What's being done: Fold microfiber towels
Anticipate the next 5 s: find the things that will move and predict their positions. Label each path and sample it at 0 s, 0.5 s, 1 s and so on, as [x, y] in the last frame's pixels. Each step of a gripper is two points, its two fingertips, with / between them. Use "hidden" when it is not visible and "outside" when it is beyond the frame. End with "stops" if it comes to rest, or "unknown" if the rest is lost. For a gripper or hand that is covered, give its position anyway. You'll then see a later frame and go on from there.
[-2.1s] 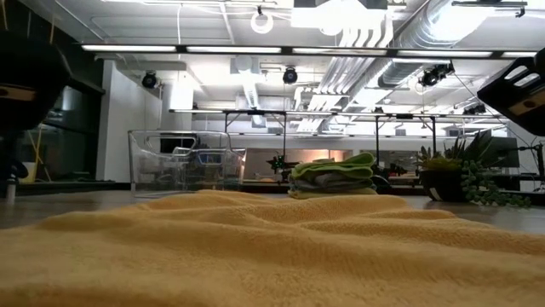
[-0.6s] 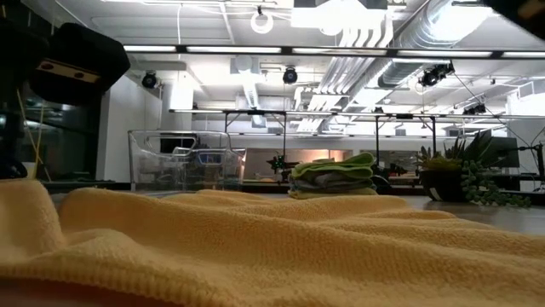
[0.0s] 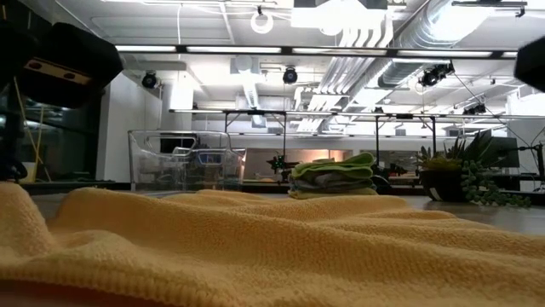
orange microfiber towel: [272, 234] [272, 234] [273, 235] [279, 218] [297, 171] [312, 179] [310, 182] [309, 183] [308, 183] [324, 192] [307, 204]
robot's left gripper: outside outside outside outside [100, 14]/[100, 14] [208, 77]/[208, 77] [214, 98]/[214, 98] [216, 104]/[216, 104] [218, 107]/[218, 107] [225, 102]/[226, 103] [218, 106]/[219, 109]
robot's right gripper: outside outside outside outside [517, 54]/[517, 54] [428, 102]/[428, 102] [416, 116]/[416, 116] [407, 119]/[407, 119] [407, 120]/[407, 120] [402, 119]/[405, 117] [400, 111]/[410, 101]

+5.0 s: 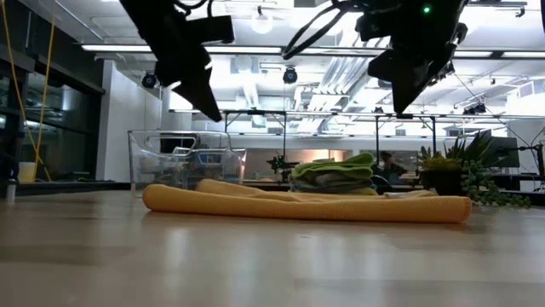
orange microfiber towel: [307, 204] [307, 204] [305, 204] [284, 210] [259, 218] [257, 218] [256, 219] [258, 219] [259, 219] [261, 220] [248, 215]
robot's left gripper: [218, 106]/[219, 109] [212, 137]/[211, 137] [219, 193]/[219, 193] [179, 202]/[179, 202] [145, 135]/[145, 135] [123, 171]/[123, 171] [149, 182]/[149, 182] [185, 173]/[185, 173] [170, 116]/[170, 116] [187, 185]/[187, 185] [200, 197]/[200, 197]
robot's right gripper: [400, 111]/[410, 101] [437, 168]/[437, 167] [395, 172]/[395, 172] [416, 222]/[416, 222] [454, 196]/[454, 196] [340, 168]/[340, 168] [359, 227]/[359, 227] [374, 250]/[374, 250] [375, 253]/[375, 253] [370, 248]/[370, 248] [341, 225]/[341, 225]

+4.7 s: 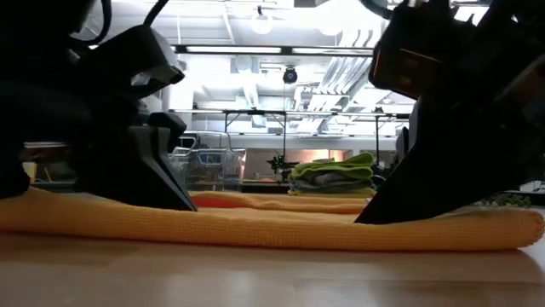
orange microfiber towel: [262, 220] [238, 211] [257, 217] [250, 216] [250, 215] [249, 215] stops
robot's left gripper: [194, 197]/[194, 197] [200, 197]/[200, 197] [199, 198]/[199, 198] [201, 197]/[201, 197] [206, 192]/[206, 192] [208, 189]/[208, 189] [208, 190]/[208, 190] [209, 189]/[209, 189] [211, 187]/[211, 187] [211, 187]/[211, 187] [214, 184]/[214, 184]
robot's right gripper: [364, 233]/[364, 233] [332, 222]/[332, 222] [428, 212]/[428, 212] [399, 171]/[399, 171] [344, 197]/[344, 197] [352, 209]/[352, 209] [316, 183]/[316, 183] [299, 195]/[299, 195] [288, 206]/[288, 206] [272, 198]/[272, 198] [254, 166]/[254, 166]

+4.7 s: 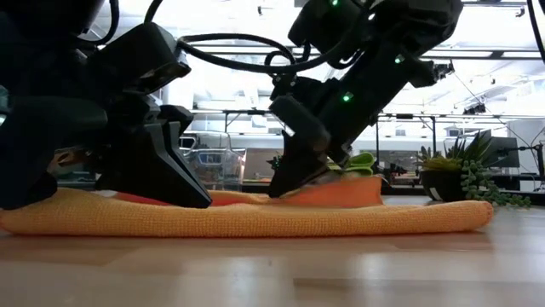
orange microfiber towel: [247, 211] [246, 212] [246, 213] [245, 214] [248, 214] [250, 213] [254, 213] [383, 213] [456, 208] [450, 194] [427, 195]
robot's left gripper: [212, 187]/[212, 187] [214, 184]/[214, 184] [213, 185]/[213, 185] [215, 183]/[215, 183] [216, 184]/[216, 184] [216, 172]/[216, 172] [188, 9]/[188, 9] outside outside outside outside
robot's right gripper: [271, 195]/[271, 195] [239, 152]/[239, 152] [326, 125]/[326, 125] [427, 126]/[436, 136] [387, 187]/[415, 196] [400, 223]/[421, 225] [402, 224]/[405, 224] [492, 214]/[492, 214] outside [451, 147]/[451, 147] [381, 141]/[381, 141]

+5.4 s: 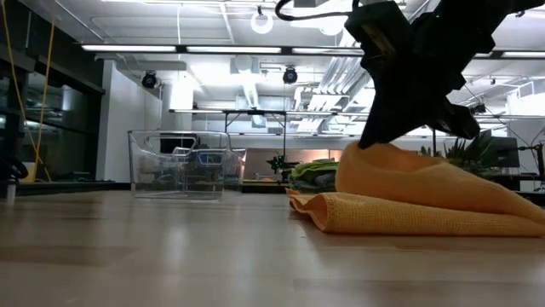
robot's right gripper: [366, 149]/[366, 149] [348, 131]/[352, 136] [331, 59]/[344, 97] [396, 122]/[407, 139] [419, 174]/[419, 175] [400, 178]/[400, 178] [392, 196]/[392, 196] [385, 177]/[385, 177] [368, 108]/[368, 108] [348, 109]/[347, 119] [343, 99]/[345, 123]

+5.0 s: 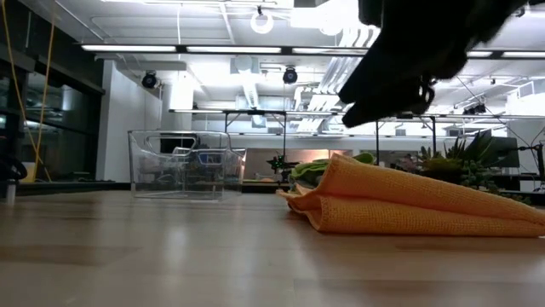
orange microfiber towel: [407, 200] [407, 200] [407, 200] [407, 200] [407, 200] [407, 200] [413, 200] [425, 200] [409, 194] [370, 184] [324, 169]
robot's right gripper: [343, 99]/[345, 123] [429, 121]/[434, 123] [519, 156]/[529, 160] [492, 179]/[513, 189] [421, 178]/[446, 188] [421, 204]/[450, 214] [428, 220]/[455, 227] [449, 227]/[450, 227] [435, 201]/[435, 201] [370, 171]/[370, 171] [334, 141]/[334, 141]

